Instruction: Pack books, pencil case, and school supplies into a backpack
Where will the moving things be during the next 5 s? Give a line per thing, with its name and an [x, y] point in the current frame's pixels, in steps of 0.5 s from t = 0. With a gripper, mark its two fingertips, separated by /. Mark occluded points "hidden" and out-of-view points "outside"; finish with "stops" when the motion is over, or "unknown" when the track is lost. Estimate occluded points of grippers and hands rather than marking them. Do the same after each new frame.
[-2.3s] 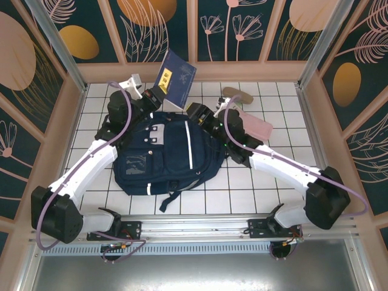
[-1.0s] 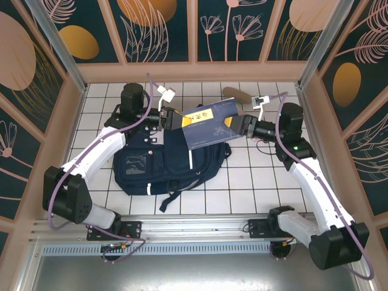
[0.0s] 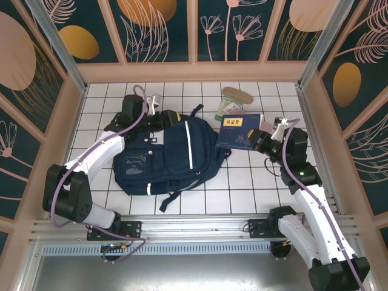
blue book with yellow label: [239, 132] [240, 133] [239, 136] [238, 138] [246, 137] [232, 139] [212, 142] hidden hidden hidden hidden
navy backpack: [168, 153] [168, 153] [168, 153] [169, 153] [170, 151] [170, 146] [170, 141] [178, 138] [177, 138] [176, 138] [169, 141]
robot's left gripper: [173, 121]/[180, 117] [184, 137]/[191, 132] [194, 142]/[200, 138] [198, 144]/[199, 144] [191, 131]/[191, 131] [176, 121]/[176, 121] [172, 111]/[172, 110] [173, 106]/[173, 106] [170, 104]/[170, 104] [168, 106]/[168, 106] [159, 112]/[159, 111]
robot's right gripper: [250, 133]/[251, 133] [250, 135]/[252, 135] [250, 137]/[251, 137] [249, 138]/[250, 139] [258, 138]/[259, 139] [242, 135]/[243, 135] [222, 142]/[223, 143] [191, 138]/[192, 138] [172, 138]/[180, 141] [188, 126]/[201, 130] [225, 127]/[241, 133]

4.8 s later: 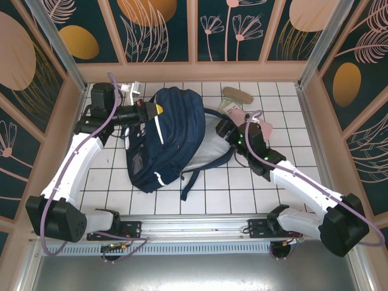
navy backpack: [173, 139] [163, 145] [161, 148] [158, 151] [158, 153] stops
pink pencil case: [250, 124] [250, 124] [250, 125] [250, 125] [250, 126] [243, 131] [242, 132] [243, 131] [243, 130] [243, 129] [240, 128]
robot's left gripper: [162, 109]/[162, 109] [159, 117]/[160, 117] [160, 124]/[160, 124] [166, 127]/[167, 127] [170, 131]/[170, 131] [170, 132]/[170, 132] [169, 131]/[169, 131] [168, 132]/[168, 132] [168, 132]/[169, 132] [172, 137]/[176, 135] [170, 132]/[176, 130]
robot's right gripper: [219, 125]/[234, 132] [202, 146]/[217, 149] [227, 122]/[245, 128] [248, 106]/[264, 113] [248, 108]/[260, 117] [238, 122]/[253, 130] [233, 129]/[253, 131] [234, 139]/[254, 140] [234, 139]/[253, 140] [234, 139]/[254, 141] [232, 141]/[250, 143]

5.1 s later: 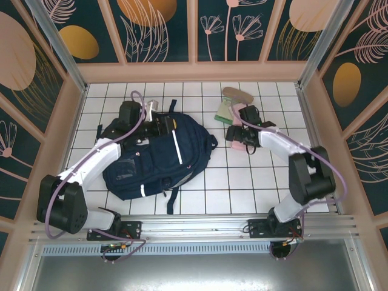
pink pencil case: [239, 127] [214, 122] [212, 124] [205, 129] [204, 129] [203, 120] [198, 111] [198, 112] [203, 113] [217, 117] [228, 124]
robot's left gripper: [169, 127]/[176, 124] [193, 121]/[201, 118] [196, 124]/[203, 120] [197, 120]/[204, 116] [199, 116]/[202, 114] [192, 111]/[194, 108] [185, 101]/[187, 98] [185, 104]/[186, 100] [185, 107]/[186, 100] [177, 121]/[185, 114] [174, 134]/[184, 128]
robot's right gripper: [231, 137]/[249, 139] [207, 137]/[224, 130] [204, 140]/[222, 133] [200, 146]/[216, 137] [197, 143]/[215, 135] [221, 129]/[235, 133] [224, 126]/[225, 136] [212, 119]/[211, 127] [211, 119]/[211, 122] [237, 125]/[238, 128] [240, 130]/[242, 133]

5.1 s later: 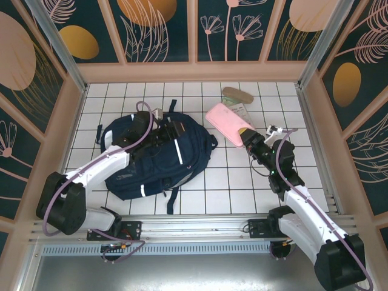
navy backpack: [156, 155] [156, 155] [165, 150] [184, 142] [184, 139] [180, 138] [176, 136] stops
pink pencil case: [230, 125] [229, 126] [233, 128] [249, 129] [237, 133] [216, 138] [195, 142] hidden hidden hidden hidden
white stationery packet: [244, 124] [244, 124] [244, 124] [254, 121] stops
green notepad: [227, 111] [227, 111] [227, 111] [238, 108] stops
brown glasses case: [238, 95] [238, 95] [238, 95] [242, 91] stops
robot's left gripper: [173, 134]/[183, 128] [176, 138]/[185, 132] [191, 127]/[191, 127] [210, 119]/[211, 119] [191, 133]/[191, 133] [179, 112]/[179, 112] [180, 110]/[180, 110] [176, 103]/[177, 103] [172, 101]/[172, 100] [169, 101]/[169, 101] [169, 103]/[169, 103]
robot's right gripper: [240, 131]/[242, 134] [240, 132]/[242, 135] [241, 133]/[243, 136] [254, 136]/[258, 140] [256, 136]/[261, 139] [236, 141]/[239, 143] [203, 144]/[205, 146] [167, 141]/[174, 145] [174, 142]/[188, 145] [200, 133]/[213, 136] [230, 123]/[242, 129]

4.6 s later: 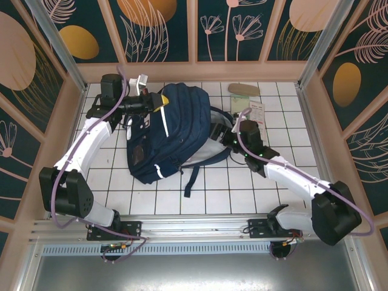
white stationery packet: [257, 121] [257, 121] [257, 121] [257, 121] [257, 121] [257, 121] [257, 121] [257, 121] [258, 118] [256, 107] [238, 116]
robot's left gripper: [168, 101]/[168, 101] [171, 104]/[171, 104] [171, 100]/[172, 100] [168, 107]/[169, 107] [168, 110]/[168, 110] [169, 111]/[169, 110] [169, 111]/[169, 111] [169, 111]/[169, 111] [169, 110]/[169, 110] [168, 108]/[168, 108] [167, 103]/[167, 103]
robot's right gripper: [208, 128]/[221, 132] [230, 122]/[242, 128] [217, 142]/[222, 143] [221, 127]/[237, 132] [243, 112]/[260, 116] [239, 128]/[253, 124] [246, 128]/[258, 124] [255, 130]/[258, 129] [258, 126]/[258, 126] [255, 112]/[255, 112] [234, 124]/[234, 124]

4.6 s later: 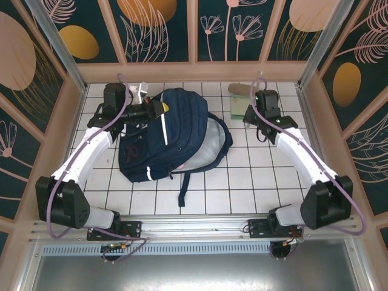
navy backpack: [173, 136] [171, 134] [169, 133] [167, 132] [167, 131] [169, 131] [168, 133] [167, 135] [166, 137] stops
pink pencil case: [171, 155] [171, 152] [171, 150] [170, 147] hidden [170, 145] hidden hidden hidden hidden hidden
white stationery packet: [256, 105] [234, 119] [212, 133] [190, 147] hidden hidden hidden hidden hidden hidden hidden
robot's left gripper: [168, 108]/[168, 107] [166, 102]/[166, 102] [164, 99]/[164, 99] [163, 98]/[163, 98] [163, 96]/[163, 96] [163, 95]/[163, 95] [162, 96]/[162, 96] [156, 100]/[156, 100] [159, 108]/[159, 108] [165, 110]/[165, 110] [167, 109]/[167, 109]
robot's right gripper: [253, 113]/[253, 113] [232, 126]/[232, 126] [213, 134]/[213, 134] [199, 138]/[199, 138] [189, 138]/[189, 138] [155, 137]/[160, 137] [178, 132]/[187, 132] [219, 106]/[232, 110] [258, 90]/[269, 99] [259, 75]/[266, 83] [253, 75]/[258, 83]

